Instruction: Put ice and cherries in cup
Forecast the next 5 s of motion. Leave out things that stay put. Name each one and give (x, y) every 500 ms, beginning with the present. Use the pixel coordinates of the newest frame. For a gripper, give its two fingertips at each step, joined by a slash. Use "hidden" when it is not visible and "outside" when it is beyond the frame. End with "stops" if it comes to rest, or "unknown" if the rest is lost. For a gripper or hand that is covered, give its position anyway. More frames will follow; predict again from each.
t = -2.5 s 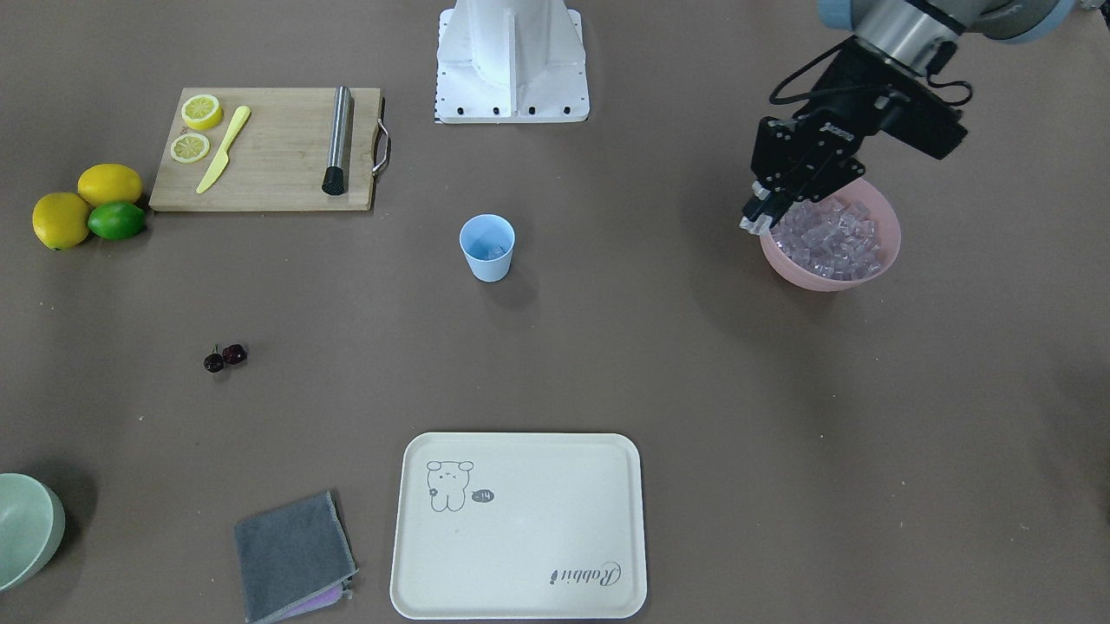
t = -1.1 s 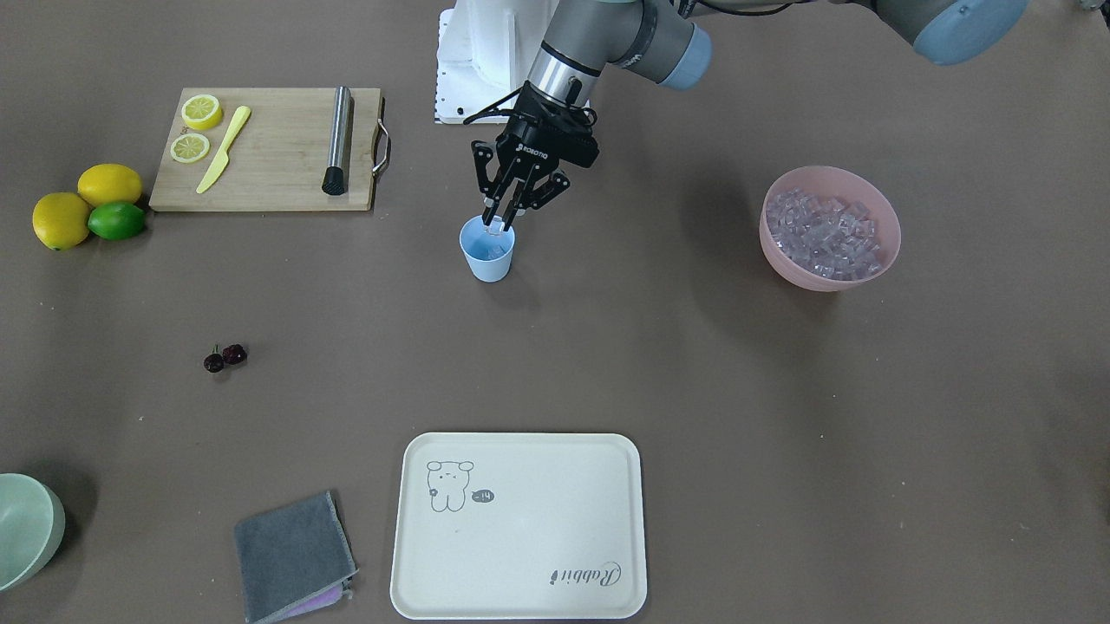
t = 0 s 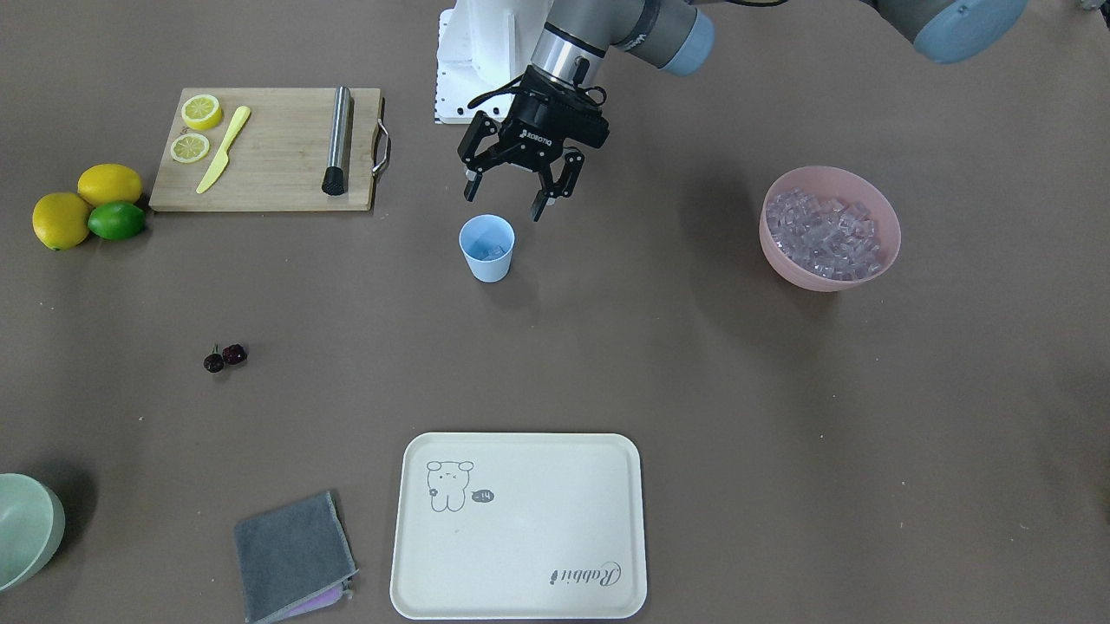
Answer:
robot's left gripper: (531, 218)/(472, 199) (583, 242)/(519, 227) (708, 293)/(636, 281) (823, 300)/(749, 288) (846, 303)/(769, 291) (846, 306)/(769, 294) (846, 308)/(769, 295) (848, 308)/(771, 296) (846, 310)/(769, 298) (844, 317)/(767, 304) (842, 319)/(764, 306)
robot's right gripper: outside (41, 227)/outside (114, 243)/(39, 271) (166, 308)/(95, 332) (205, 337)/(139, 355) (247, 346)/(183, 356) (247, 355)/(184, 359) (239, 361)/(193, 363) (227, 364)/(198, 365) (228, 365)/(201, 366) (225, 367)/(213, 367)

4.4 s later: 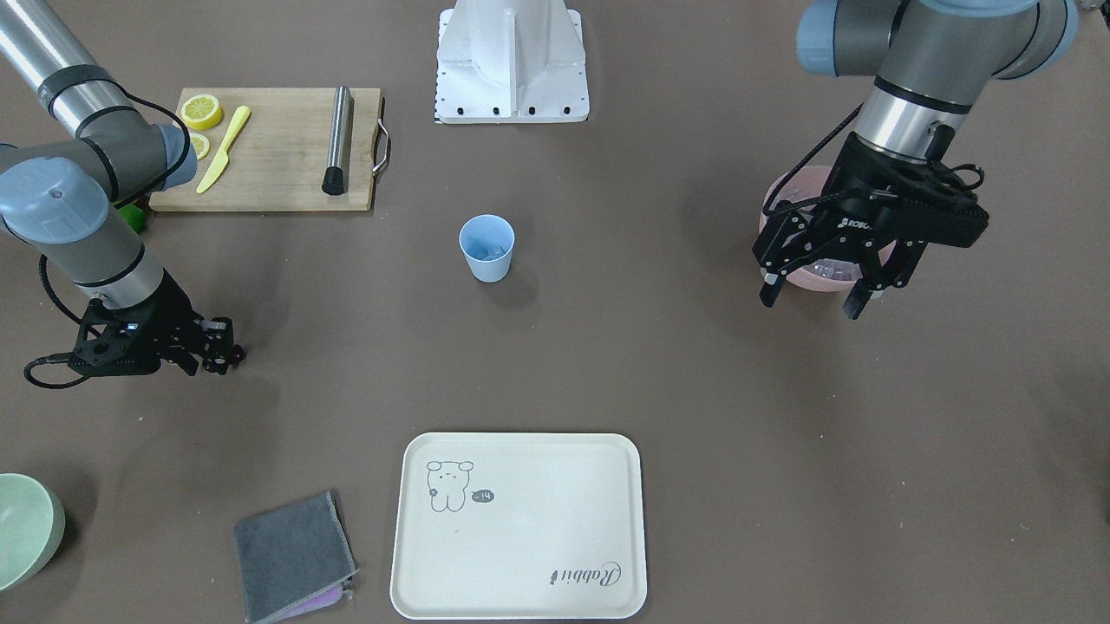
pair of dark cherries: (227, 357) (238, 361) (268, 351) (338, 310) (405, 274) (464, 248) (501, 233) (494, 239) (487, 245) stops
robot's left gripper: (845, 315)/(768, 303) (842, 319)/(763, 305) (844, 319)/(765, 306) (850, 318)/(772, 305) (858, 317)/(780, 304) (880, 320)/(802, 308) (890, 326)/(812, 315) (891, 329)/(813, 318) (893, 330)/(814, 319) (894, 330)/(816, 320) (925, 337)/(846, 327)
robot's right gripper: (228, 365)/(200, 366) (225, 366)/(211, 367) (221, 365)/(211, 366) (258, 334)/(248, 336) (404, 261)/(394, 264) (483, 227)/(474, 230) (490, 225)/(482, 228) (475, 231)/(466, 234) (482, 228)/(464, 234) (500, 210)/(444, 230) (448, 233)/(388, 248)

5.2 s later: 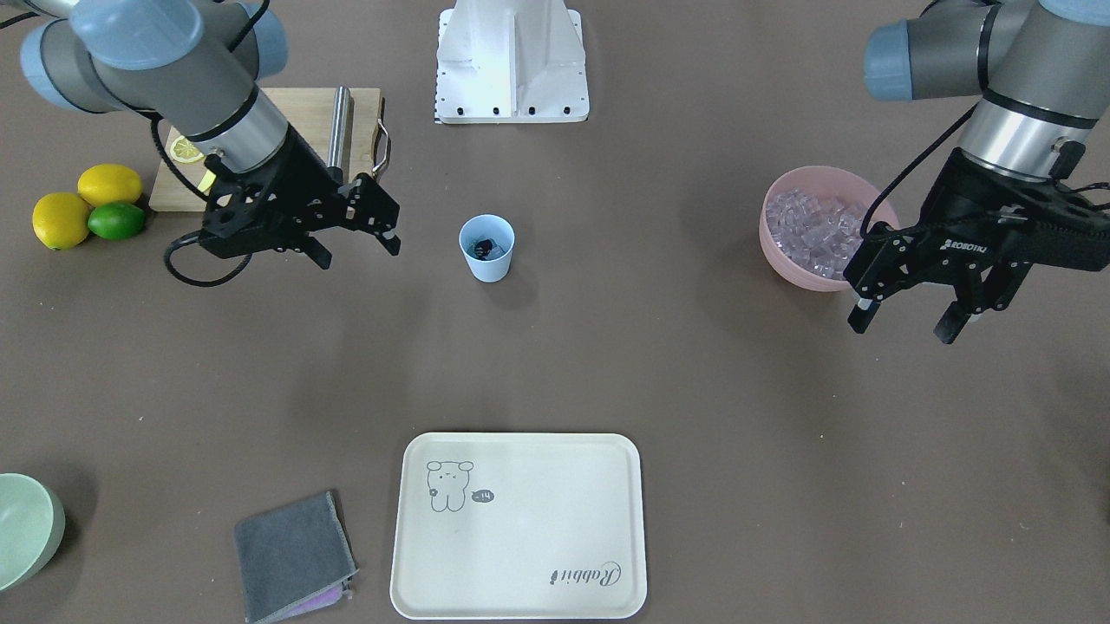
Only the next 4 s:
robot's left gripper: (938, 338)/(858, 328) (996, 353)/(910, 350) (1094, 352)/(999, 350) outside/(1079, 300) outside/(1090, 242) outside outside stops
robot's right gripper: (403, 246)/(340, 259) (306, 280)/(236, 285) (157, 286)/(81, 292) (64, 274)/outside outside outside outside outside outside

